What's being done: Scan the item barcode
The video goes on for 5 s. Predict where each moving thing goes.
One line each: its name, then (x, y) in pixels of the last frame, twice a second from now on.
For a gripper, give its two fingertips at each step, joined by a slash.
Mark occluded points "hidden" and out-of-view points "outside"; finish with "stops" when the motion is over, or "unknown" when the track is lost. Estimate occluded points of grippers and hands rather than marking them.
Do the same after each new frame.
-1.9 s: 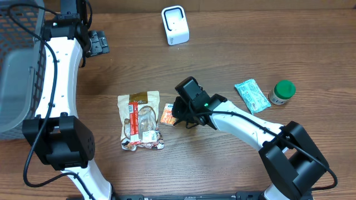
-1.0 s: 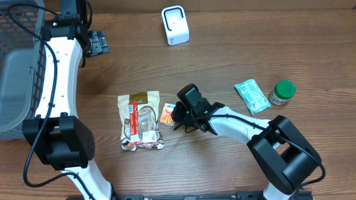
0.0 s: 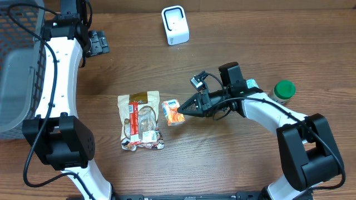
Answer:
small orange tissue pack: (173, 112) (193, 113) (204, 123) (206, 122) (207, 120) (209, 118) (207, 109) (213, 94) (207, 64) (202, 28) (207, 3)
robot's right gripper: (179, 111)/(179, 111) (199, 116)/(199, 116) (209, 125)/(209, 125) (212, 124)/(212, 124) (214, 122)/(214, 122) (215, 118)/(215, 118) (213, 108)/(213, 108) (219, 91)/(219, 91) (216, 60)/(216, 60) (209, 37)/(209, 37) outside

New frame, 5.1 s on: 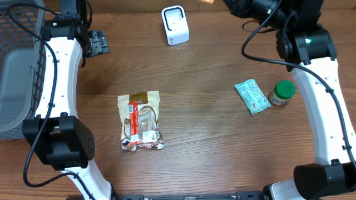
small orange tissue pack: (208, 0) hidden hidden hidden hidden hidden hidden hidden hidden hidden (250, 70)
robot's right gripper: outside outside outside (184, 8)/(184, 8) (183, 15)/(183, 15) (184, 18)/(184, 18) (184, 19)/(184, 19) (184, 16)/(184, 16) (185, 15)/(185, 15) (212, 14)/(212, 14) (258, 66)/(258, 66)

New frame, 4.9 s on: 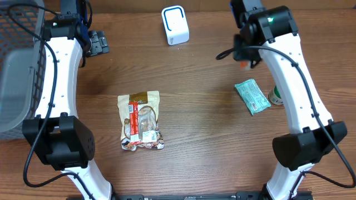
small orange tissue pack: (245, 60) (266, 108) (269, 121) hidden (269, 121) (269, 121) (269, 121) (269, 121) (269, 121) hidden hidden
red stick sachet: (134, 123) (134, 123) (134, 123) (134, 123) (134, 123) (134, 123) (134, 123) (133, 116) (148, 104) (171, 83) (184, 91)
robot's right gripper: (254, 58)/(254, 58) (260, 86)/(265, 86) (217, 78)/(229, 81) (157, 113)/(169, 111) (127, 133)/(137, 128) (131, 134)/(141, 130) (138, 134)/(139, 133) (142, 126)/(142, 126) (156, 119)/(156, 119) (175, 102)/(175, 102) (187, 111)/(187, 111)

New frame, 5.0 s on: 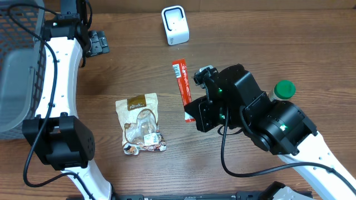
red stick sachet: (184, 91) (200, 76) (207, 63) (218, 43) (208, 28) hidden (182, 10) (183, 25) (186, 23) stops
robot's right gripper: (187, 111)/(187, 111) (201, 95)/(201, 95) (210, 81)/(210, 81) (217, 63)/(217, 63) (208, 41)/(208, 41) (201, 0)/(201, 0) (194, 17)/(194, 16) (200, 29)/(200, 29) (201, 31)/(201, 31) (203, 22)/(203, 22) (201, 32)/(201, 32)

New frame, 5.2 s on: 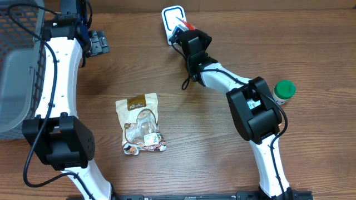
red stick sachet: (188, 26) (193, 4) hidden hidden hidden (254, 96) stops
beige and brown snack pouch: (140, 124) (140, 124) (140, 124) (140, 124) (140, 124) (140, 124) (140, 124) (140, 124) (144, 120) (157, 112) (165, 113)
robot's right gripper: (202, 30)/(202, 30) (203, 14)/(203, 14) (227, 71)/(227, 71) (245, 96)/(255, 96) (214, 87)/(234, 90) (155, 110)/(177, 103) (148, 121)/(171, 111) (133, 111)/(155, 100) (139, 111)/(158, 97) (176, 97)/(200, 95) (174, 104)/(198, 102)

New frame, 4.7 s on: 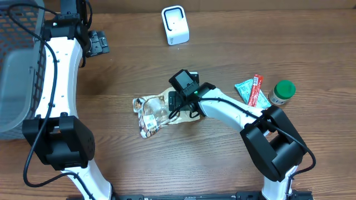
beige and brown snack pouch: (165, 110) (165, 114) (165, 114) (165, 113) (164, 113) (164, 112) (165, 113) (166, 110) (163, 82) (160, 62) (153, 13)
robot's right gripper: (175, 101)/(199, 100) (171, 105)/(196, 101) (166, 114)/(190, 107) (168, 121)/(190, 113) (169, 118)/(192, 112) (169, 109)/(191, 103) (170, 113)/(189, 107) (179, 112)/(181, 112) (179, 85)/(183, 84) (180, 73)/(185, 72) (173, 19)/(178, 16)

